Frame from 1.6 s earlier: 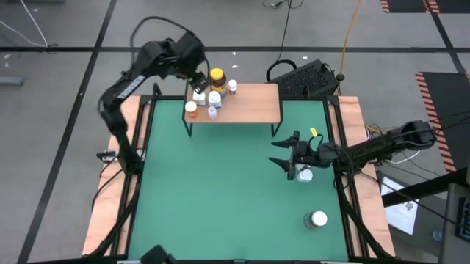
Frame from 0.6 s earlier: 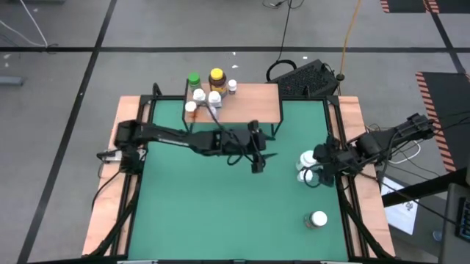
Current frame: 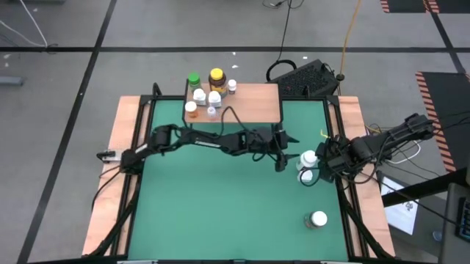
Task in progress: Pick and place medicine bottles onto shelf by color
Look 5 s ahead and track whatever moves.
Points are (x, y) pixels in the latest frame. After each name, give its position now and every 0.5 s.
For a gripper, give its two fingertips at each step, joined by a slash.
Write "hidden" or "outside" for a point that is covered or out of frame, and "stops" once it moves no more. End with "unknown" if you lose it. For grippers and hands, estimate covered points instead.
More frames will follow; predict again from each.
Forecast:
large white medicine bottle: (306, 161) (307, 160) (307, 160) (307, 158) (301, 150) (296, 141) (280, 128) (258, 112) (236, 96) stops
robot's left gripper: (299, 141)/(300, 154) (313, 143)/(315, 159) (312, 144)/(313, 161) (312, 147)/(313, 164) (312, 150)/(313, 161) (304, 139)/(304, 151) (283, 113)/(284, 126) (263, 103)/(266, 115) (236, 85)/(242, 95) stops
robot's right gripper: (322, 165)/(327, 152) (321, 163)/(327, 151) (321, 163)/(327, 151) (321, 163)/(326, 151) (320, 162)/(326, 150) (317, 161)/(324, 149) (317, 160)/(323, 148) (316, 160)/(323, 148) (312, 162)/(319, 150) (307, 163)/(313, 152) (304, 164)/(310, 152)

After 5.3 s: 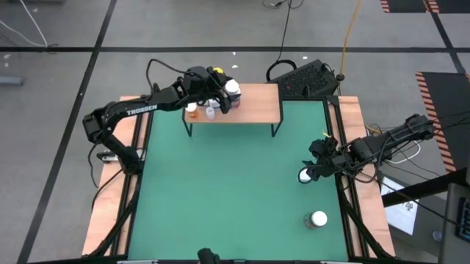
small white bottle with blue label: (305, 175) (305, 175) (305, 175) (305, 175) (305, 175) (304, 174) (301, 167) (293, 160) (281, 159) (252, 140) (239, 120)
robot's left gripper: (232, 79)/(240, 95) (240, 94)/(244, 115) (285, 142)/(285, 162) (310, 159)/(309, 178) (312, 164)/(311, 182) (311, 169)/(310, 181) (306, 164)/(305, 173) (296, 154)/(295, 162) (288, 158)/(287, 167) (250, 129)/(253, 138) (236, 106)/(239, 115)
robot's right gripper: (303, 161)/(309, 150) (301, 160)/(307, 149) (304, 156)/(311, 145) (305, 137)/(314, 128) (298, 141)/(307, 131) (298, 141)/(307, 131) (299, 141)/(307, 131) (299, 146)/(307, 135) stops

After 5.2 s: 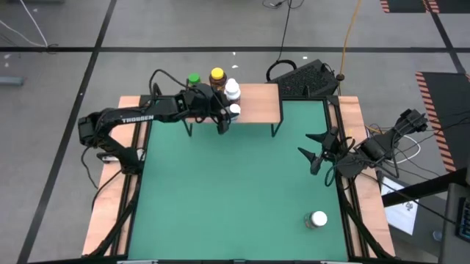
robot's left gripper: (236, 105)/(238, 113) (238, 107)/(240, 115) (236, 106)/(239, 116) (235, 102)/(238, 114) (231, 98)/(235, 110) (233, 111)/(237, 124) (234, 114)/(238, 126) (240, 121)/(244, 133) (252, 135)/(255, 148) (268, 145)/(270, 158) (295, 164)/(295, 178)
robot's right gripper: (299, 147)/(306, 135) (299, 147)/(306, 135) (299, 148)/(306, 136) (299, 148)/(306, 136) (298, 149)/(305, 137) (298, 149)/(305, 137) (298, 149)/(305, 137) (298, 149)/(305, 137) (295, 152)/(302, 139) (291, 155)/(297, 141) (292, 150)/(299, 136)

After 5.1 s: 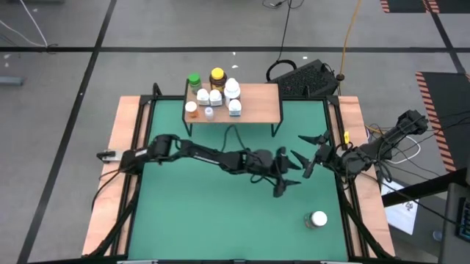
robot's left gripper: (301, 168)/(301, 181) (311, 175)/(309, 193) (311, 177)/(309, 196) (312, 182)/(309, 201) (316, 195)/(311, 216) (321, 209)/(316, 229) (321, 205)/(317, 225) (322, 204)/(318, 224) (314, 188)/(314, 208) (312, 187)/(313, 207) (311, 185)/(312, 205)
robot's right gripper: (292, 149)/(299, 136) (292, 150)/(299, 137) (292, 150)/(299, 136) (292, 148)/(300, 135) (294, 146)/(301, 132) (296, 150)/(303, 136) (297, 160)/(302, 145) (300, 186)/(300, 170) (321, 218)/(322, 206) (326, 229)/(325, 217) (323, 220)/(321, 205)

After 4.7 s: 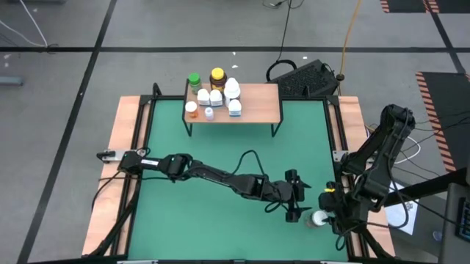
clear bottle with white cap: (316, 219) (316, 219) (316, 219) (316, 216) (316, 213) (293, 175) (267, 114) (259, 104) stops
robot's left gripper: (311, 187)/(312, 207) (311, 185)/(312, 205) (311, 185)/(312, 205) (310, 185)/(312, 204) (297, 159)/(305, 178) (262, 142)/(270, 153) (237, 147)/(242, 156) (228, 150)/(233, 157) (227, 144)/(233, 151) (223, 142)/(229, 149) (213, 145)/(219, 152)
robot's right gripper: (324, 222)/(322, 210) (322, 221)/(320, 205) (324, 231)/(315, 215) (326, 228)/(320, 214) (321, 217)/(317, 205) (299, 182)/(296, 169) (268, 117)/(270, 106) (258, 99)/(261, 89) (254, 100)/(256, 90) (259, 99)/(262, 85) (265, 133)/(268, 118)

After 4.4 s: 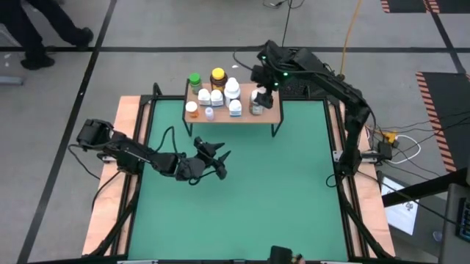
robot's left gripper: (226, 144)/(231, 151) (216, 144)/(222, 152) (214, 146)/(218, 151) (217, 151)/(217, 151) (197, 150)/(197, 151) (188, 149)/(188, 150) (186, 148)/(186, 148) (181, 149)/(181, 150) (182, 144)/(182, 144) stops
robot's right gripper: (255, 100)/(258, 87) (267, 121)/(270, 106) (264, 148)/(266, 134) (267, 151)/(266, 151) (279, 147)/(279, 147) (290, 151)/(290, 151) (294, 144)/(294, 144) (300, 144)/(300, 144) (299, 144)/(299, 144) (301, 146)/(301, 146) (301, 152)/(301, 152)

